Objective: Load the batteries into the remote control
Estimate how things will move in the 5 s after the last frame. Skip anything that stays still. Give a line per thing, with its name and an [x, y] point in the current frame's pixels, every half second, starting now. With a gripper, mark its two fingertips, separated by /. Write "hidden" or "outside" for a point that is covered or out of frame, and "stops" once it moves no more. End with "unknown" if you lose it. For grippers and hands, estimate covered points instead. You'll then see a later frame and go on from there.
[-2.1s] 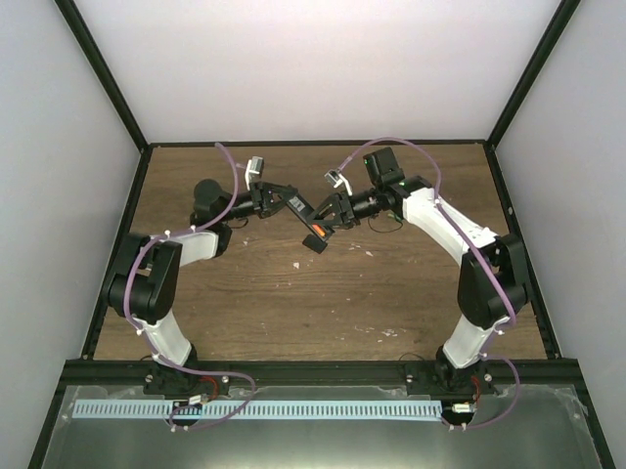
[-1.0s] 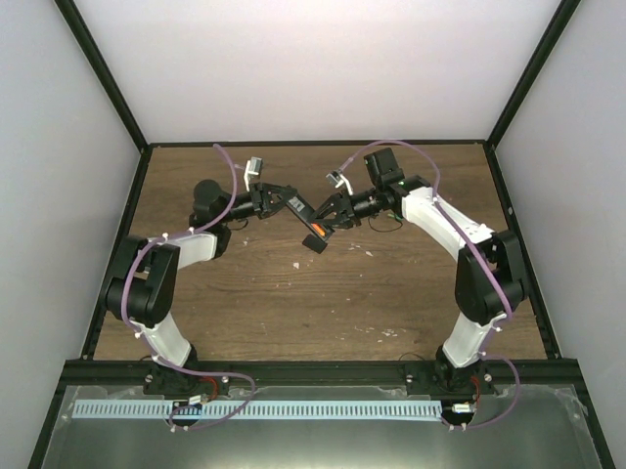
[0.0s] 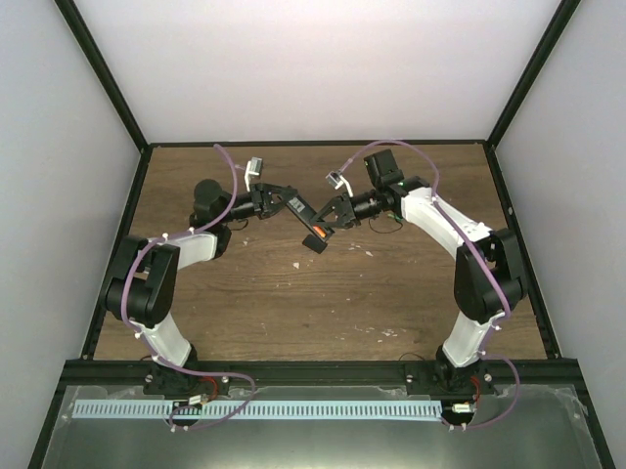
black remote control: [307, 214] [307, 214] [292, 204] [287, 198] [285, 194] [285, 190] [285, 190] [285, 189] [285, 187] [286, 186] [292, 197]
orange battery: [319, 231] [319, 231] [303, 217] [298, 211] [296, 205] [296, 201] [296, 200] [296, 199] [296, 197] [297, 196] [303, 209]
green battery: [394, 217] [394, 217] [394, 217] [394, 217] [394, 217] [394, 217] [394, 217] [394, 217] [393, 216] [393, 216] [355, 205]
robot's left gripper: [297, 194]/[297, 193] [297, 194]/[297, 193] [280, 186]/[280, 185] [274, 181]/[274, 180] [273, 175]/[273, 174] [274, 171]/[274, 170] [273, 172]/[274, 171] [273, 170]/[273, 169] [273, 168]/[274, 167] [274, 167]/[274, 166] [280, 178]/[281, 177]
robot's right gripper: [312, 223]/[314, 224] [314, 226]/[316, 226] [345, 203]/[361, 201] [379, 208]/[399, 202] [394, 210]/[411, 204] [392, 221]/[404, 216] [393, 221]/[403, 217] [396, 220]/[402, 218] [395, 220]/[399, 219] [395, 220]/[397, 220] [361, 207]/[362, 207]

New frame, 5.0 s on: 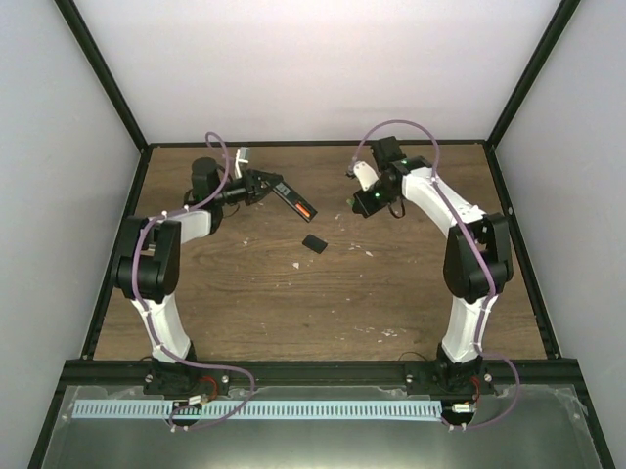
black remote control: [292, 197] [298, 210] [303, 217] [304, 217] [305, 219] [306, 220] [306, 220] stops
orange battery: [303, 210] [309, 225] [313, 231] [315, 232] [316, 234] [316, 234] [316, 233] [316, 231] stops
green battery: [352, 204] [335, 203] [319, 220] [319, 223] [320, 229] [320, 232] [320, 231] [320, 228] stops
robot's left gripper: [281, 180]/[282, 179] [290, 194]/[291, 193] [294, 201]/[295, 200] [296, 201]/[296, 200] [296, 204]/[297, 202] [296, 204]/[297, 202] stops
robot's right gripper: [358, 208]/[359, 208] [339, 208]/[340, 208] [324, 224]/[325, 224] [324, 227]/[325, 227] [326, 234]/[327, 233] [326, 238]/[328, 237] [325, 235]/[327, 235] [324, 233]/[326, 232] [324, 229]/[326, 228] [324, 226]/[329, 223] [323, 226]/[331, 222]

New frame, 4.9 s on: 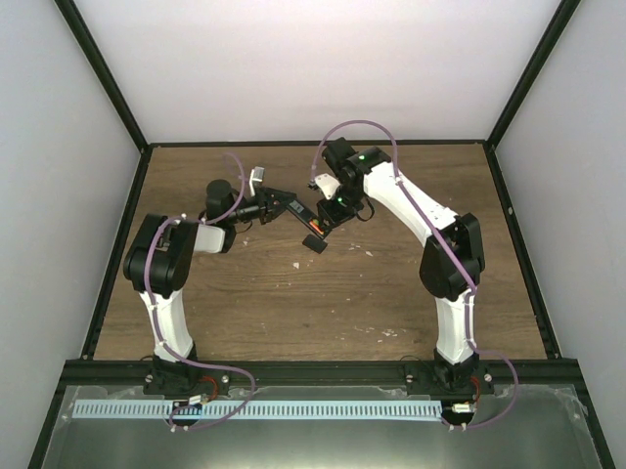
orange battery: [317, 228] [316, 227] [315, 227] [313, 226] [312, 221] [312, 218] stops
green battery: [321, 226] [321, 225] [320, 225] [318, 225] [316, 218] [316, 216] stops
robot's right gripper: [323, 227]/[331, 223] [321, 225]/[329, 220] [318, 218]/[326, 214] [315, 209]/[326, 203] [325, 210]/[336, 209] [323, 215]/[333, 217] [321, 217]/[328, 220] stops

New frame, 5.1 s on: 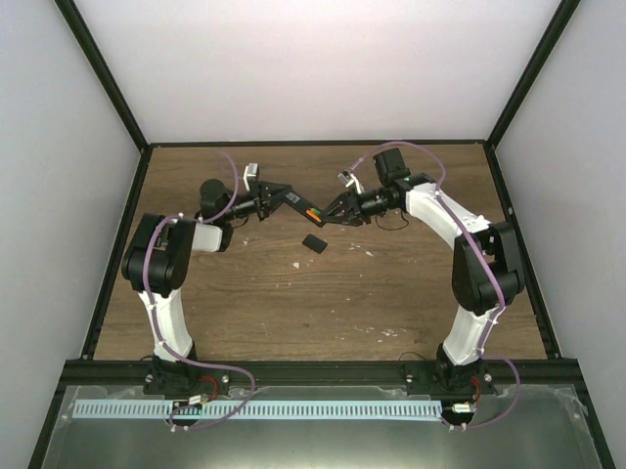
black remote control: [303, 206] [302, 205] [300, 203] [300, 202] [300, 202] [300, 201] [300, 201] [300, 200] [300, 200] [303, 201] [284, 202]
orange battery: [313, 215] [312, 215] [311, 213] [312, 212] [312, 212] [312, 211] [311, 211] [310, 210] [311, 210] [313, 212] [296, 212]
green battery: [317, 213] [316, 212] [315, 210] [316, 209] [316, 209] [316, 208] [315, 208] [314, 208] [315, 208] [317, 210] [299, 209]
robot's left gripper: [291, 191]/[291, 189] [290, 192]/[290, 189] [290, 188]/[290, 186] [291, 186]/[290, 184] [291, 187]/[291, 185] [291, 185]/[290, 183] [291, 186]/[291, 184] [291, 185]/[290, 183] [289, 184]/[288, 182] [292, 184]/[291, 182] [270, 188]/[270, 186]
robot's right gripper: [321, 217]/[325, 220] [321, 216]/[326, 219] [321, 214]/[324, 218] [320, 212]/[323, 215] [319, 213]/[322, 215] [318, 212]/[320, 214] [317, 213]/[320, 215] [317, 213]/[318, 214] [319, 205]/[325, 208] [318, 203]/[323, 206] [338, 202]/[349, 202]

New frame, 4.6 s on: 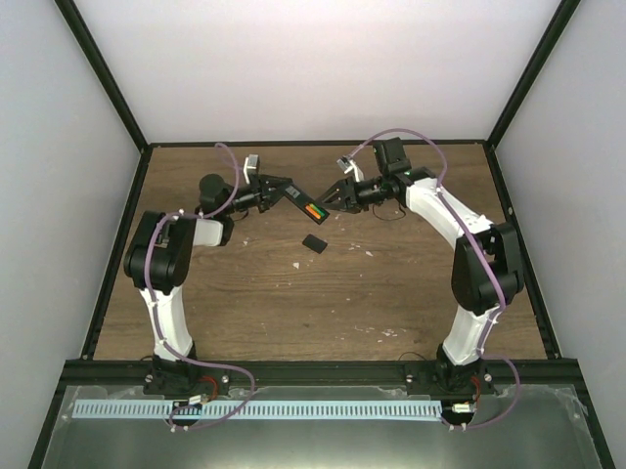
black remote control: [303, 201] [283, 202] [281, 204] [279, 208] [275, 228] [271, 234] [267, 234] stops
orange battery: [313, 212] [294, 212] [292, 214] [291, 218] [288, 238] [284, 243] [281, 242] stops
green battery: [317, 210] [297, 209] [296, 212] [294, 216] [291, 236] [287, 241] [284, 240] stops
robot's left gripper: [292, 184]/[291, 182] [270, 187]/[270, 185] [269, 190]/[269, 188] [266, 192]/[266, 190] [263, 217]/[263, 215] [256, 220]/[257, 218] [253, 222]/[254, 220] stops
robot's right gripper: [318, 203]/[324, 206] [338, 204]/[349, 203] [359, 164]/[400, 151] [363, 180]/[404, 165] [334, 234]/[361, 214] [324, 249]/[347, 229] [315, 257]/[335, 235] [314, 254]/[330, 237] [315, 256]/[328, 239] [314, 255]/[324, 241] [315, 253]/[322, 244]

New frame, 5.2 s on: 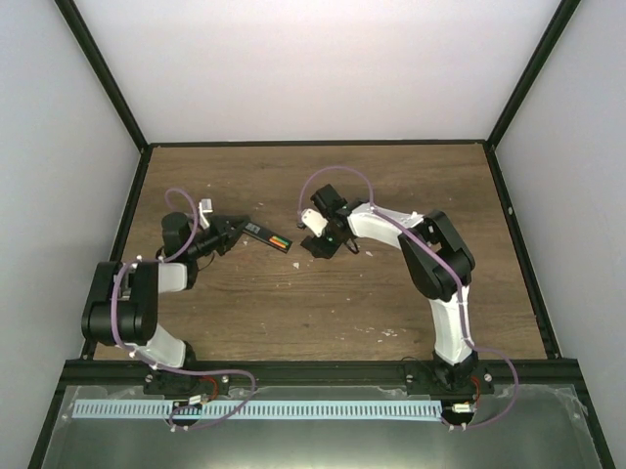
black remote control: [263, 234] [263, 244] [276, 250] stops
orange battery: [277, 242] [278, 253] [289, 258] [291, 257] [291, 257] [291, 257] hidden hidden hidden hidden hidden
green battery: [280, 240] [281, 251] [291, 256] [293, 255] [293, 254] [293, 254] hidden hidden hidden hidden hidden
black battery cover: [312, 244] [317, 239] [310, 240] [304, 243] [299, 246] [297, 250] [296, 253] stops
robot's left gripper: [250, 222]/[250, 219] [250, 233]/[251, 231] [263, 238]/[263, 236] stops
robot's right gripper: [317, 252]/[324, 243] [322, 248]/[329, 240] [316, 249]/[322, 241] [310, 251]/[315, 242] [306, 253]/[310, 244] [302, 259]/[306, 250] [303, 262]/[306, 253] [297, 258]/[301, 249] [298, 261]/[301, 252] stops

